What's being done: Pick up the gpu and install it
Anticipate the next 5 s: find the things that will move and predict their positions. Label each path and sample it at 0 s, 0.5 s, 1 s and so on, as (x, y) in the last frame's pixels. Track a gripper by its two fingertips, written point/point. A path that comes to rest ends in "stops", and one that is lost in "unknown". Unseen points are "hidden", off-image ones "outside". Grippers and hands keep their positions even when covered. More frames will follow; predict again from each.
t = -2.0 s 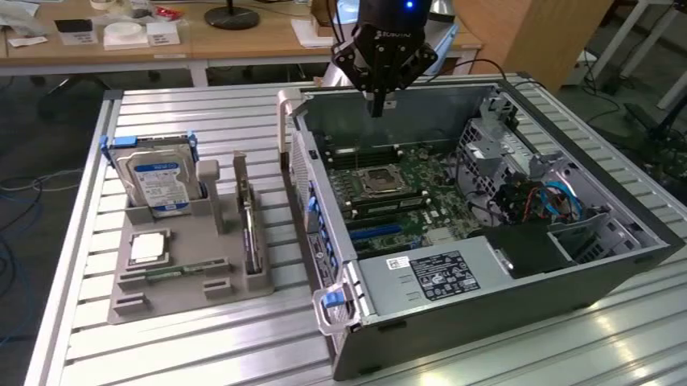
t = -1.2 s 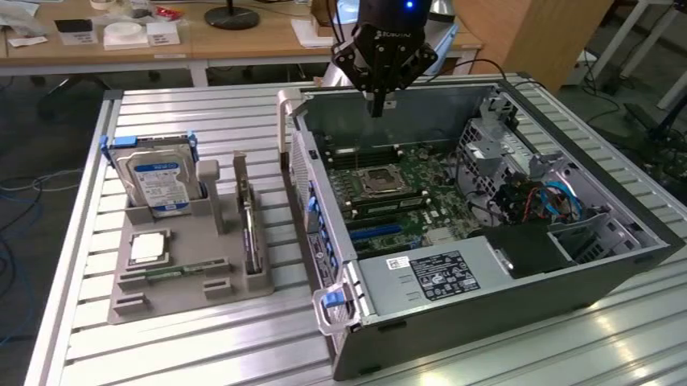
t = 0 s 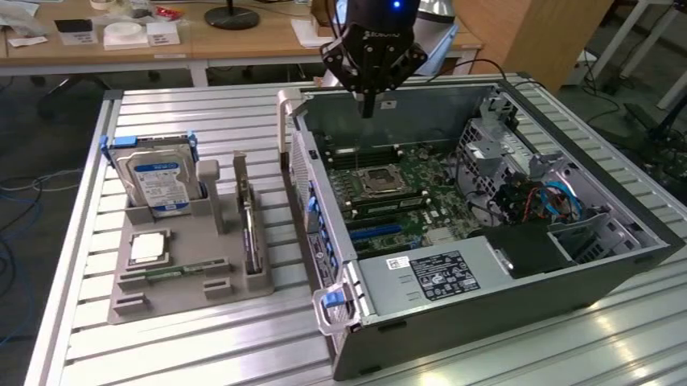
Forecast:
gripper: (364, 114)/(363, 114) (359, 114)/(359, 114) (353, 115)/(353, 115) (347, 115)/(347, 115) (343, 116)/(342, 116) (338, 116)/(338, 116) (332, 116)/(332, 116) (327, 117)/(326, 117) (320, 117)/(319, 117) (312, 118)/(312, 118) (304, 118)/(303, 118)

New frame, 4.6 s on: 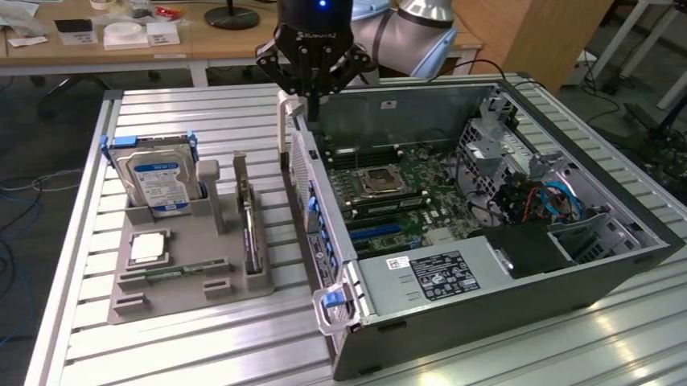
gripper: (310, 118)/(310, 118) (302, 119)/(302, 119) (293, 119)/(293, 119) (284, 120)/(284, 120) (275, 121)/(275, 121) (264, 122)/(264, 122) (255, 123)/(254, 123) (247, 123)/(247, 123) (241, 124)/(240, 124) (234, 125)/(233, 125) (230, 125)/(229, 125)

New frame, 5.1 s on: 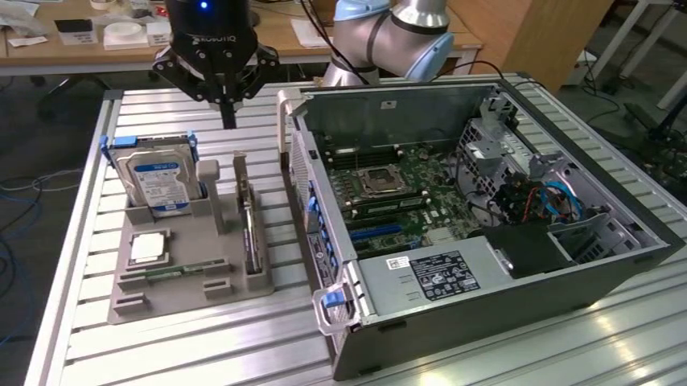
gripper: (230, 125)/(229, 125) (230, 126)/(229, 126) (229, 130)/(228, 130) (228, 135)/(227, 135) (228, 139)/(227, 139) (228, 142)/(227, 142) stops

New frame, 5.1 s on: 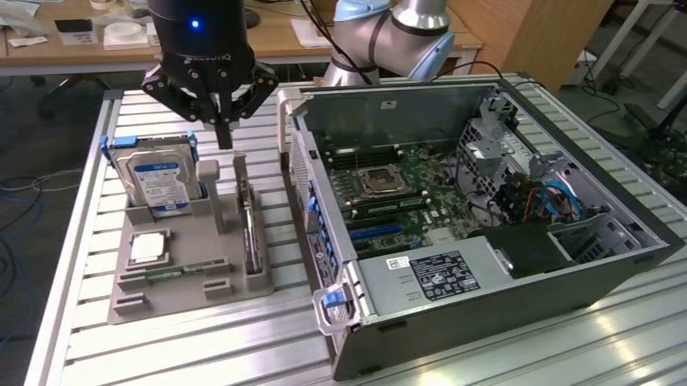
gripper: (226, 145)/(225, 145) (226, 145)/(225, 145) (236, 144)/(215, 146) (240, 144)/(211, 146) (240, 147)/(212, 149) (241, 153)/(213, 155) (242, 158)/(214, 160) (242, 162)/(215, 164) (243, 164)/(215, 166) (243, 165)/(216, 167) (243, 169)/(217, 172)

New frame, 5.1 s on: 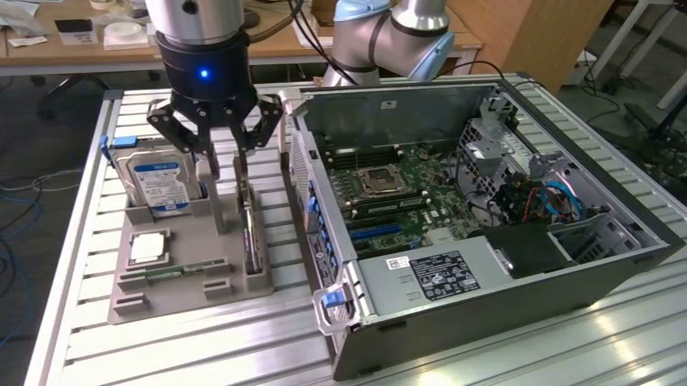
gripper: (243, 170)/(217, 173) (244, 175)/(218, 177) (245, 179)/(218, 181) (245, 182)/(219, 185) (247, 184)/(221, 186) (248, 187)/(223, 189) (250, 190)/(225, 192) (251, 194)/(226, 196) (252, 198)/(227, 201) stops

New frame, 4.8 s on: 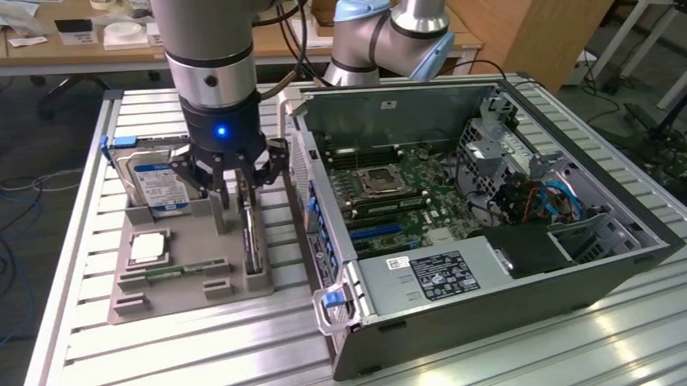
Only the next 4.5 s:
gripper: (252, 203)/(228, 206) (254, 204)/(230, 206) (255, 204)/(231, 206) (255, 206)/(231, 209) (256, 209)/(232, 212) (256, 212)/(233, 215) (257, 215)/(233, 218) (257, 218)/(234, 220) (257, 220)/(234, 222) (258, 223)/(235, 226)

